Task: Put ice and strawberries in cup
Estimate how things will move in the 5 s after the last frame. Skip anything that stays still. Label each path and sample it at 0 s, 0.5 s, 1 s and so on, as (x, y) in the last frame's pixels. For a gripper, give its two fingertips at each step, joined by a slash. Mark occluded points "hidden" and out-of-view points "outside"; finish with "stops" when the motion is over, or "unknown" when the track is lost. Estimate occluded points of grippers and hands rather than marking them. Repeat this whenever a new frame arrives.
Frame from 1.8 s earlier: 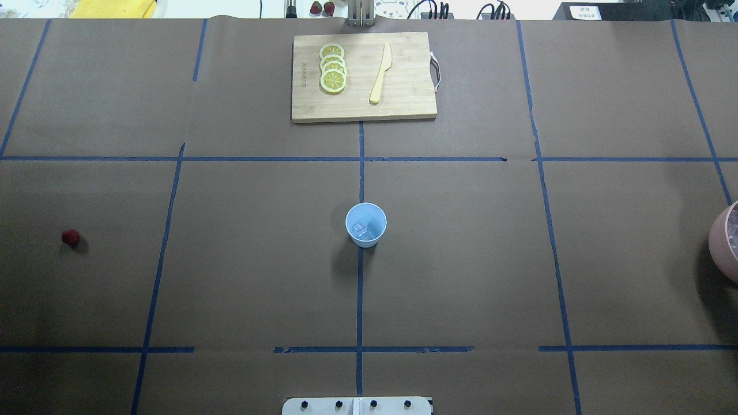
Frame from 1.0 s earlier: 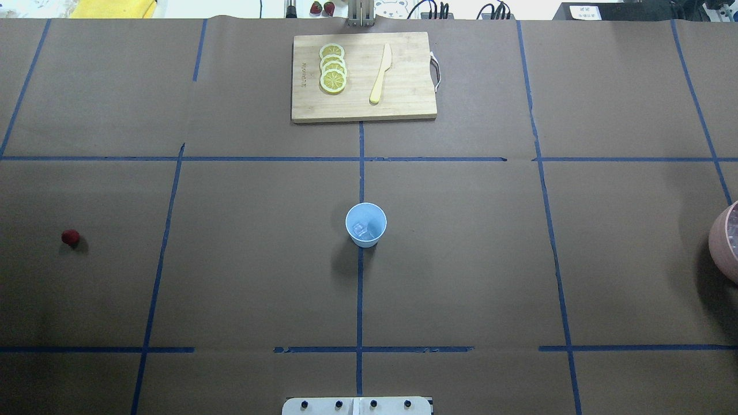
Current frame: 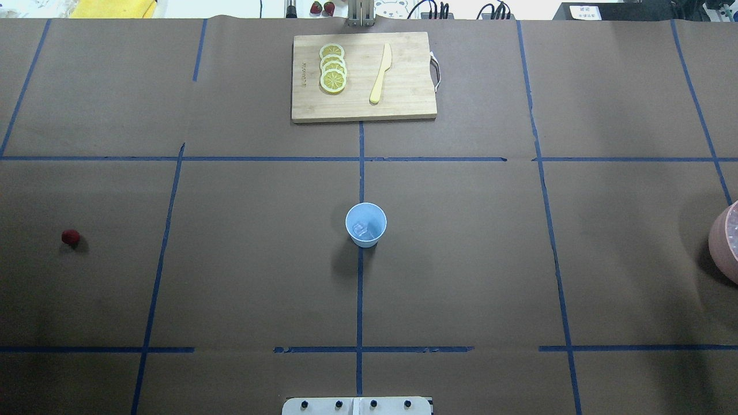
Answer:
clear ice cube: hidden (636, 153) (538, 153) (444, 179) (381, 202) (370, 218) (363, 224) stops
right gripper: outside (631, 152)/(643, 150) (532, 152)/(545, 151) (438, 180)/(451, 179) (374, 203)/(388, 203) (363, 218)/(377, 218) (356, 222)/(371, 222) (341, 220)/(387, 218) (392, 195)/(447, 191) (467, 163)/(522, 155) (543, 130)/(597, 119)

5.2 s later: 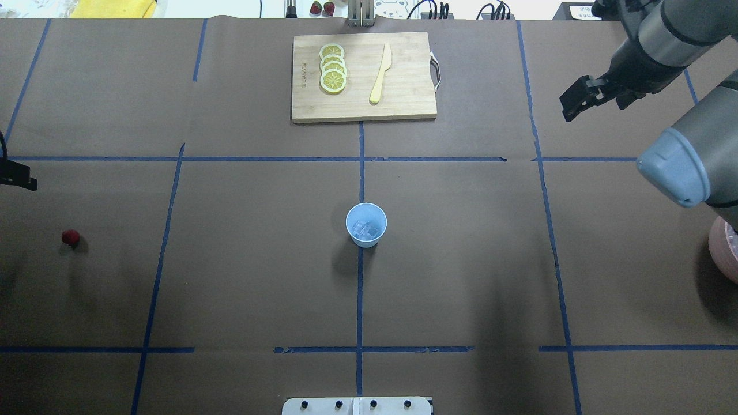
red strawberry: (70, 237) (70, 237) (70, 237) (70, 237) (70, 237) (70, 237) (69, 240) (68, 242) (66, 244) (93, 229) (186, 200)
left gripper: (33, 188)/(0, 191) (79, 210)/(32, 215) (92, 225)/(46, 231) (89, 229)/(44, 235) (90, 230)/(45, 235) (89, 231)/(49, 236) (84, 235)/(53, 240) (80, 239)/(56, 244) (75, 241)/(58, 246) (103, 227)/(85, 229) (195, 199)/(175, 200)
right gripper: (568, 119)/(623, 107) (600, 116)/(655, 103) (607, 115)/(661, 104) (607, 115)/(661, 104) (607, 115)/(661, 104) (607, 115)/(661, 104) (607, 116)/(661, 104) (607, 117)/(662, 105) (608, 117)/(662, 105) (625, 115)/(680, 103) (662, 111)/(716, 100)

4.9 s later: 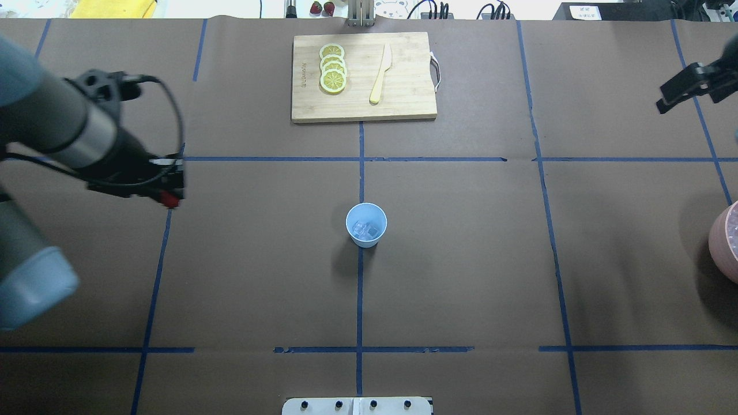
red strawberry: (170, 199) (245, 203) (320, 206) (349, 213) (364, 221) (371, 226) stops
left gripper: (179, 198)/(159, 199) (254, 201)/(235, 203) (329, 204)/(311, 206) (358, 211)/(340, 213) (373, 220)/(355, 221) (387, 217)/(348, 221) (374, 201)/(324, 206) (349, 180)/(292, 184) (265, 158)/(209, 156) (175, 128)/(117, 121) (32, 89)/(7, 79)

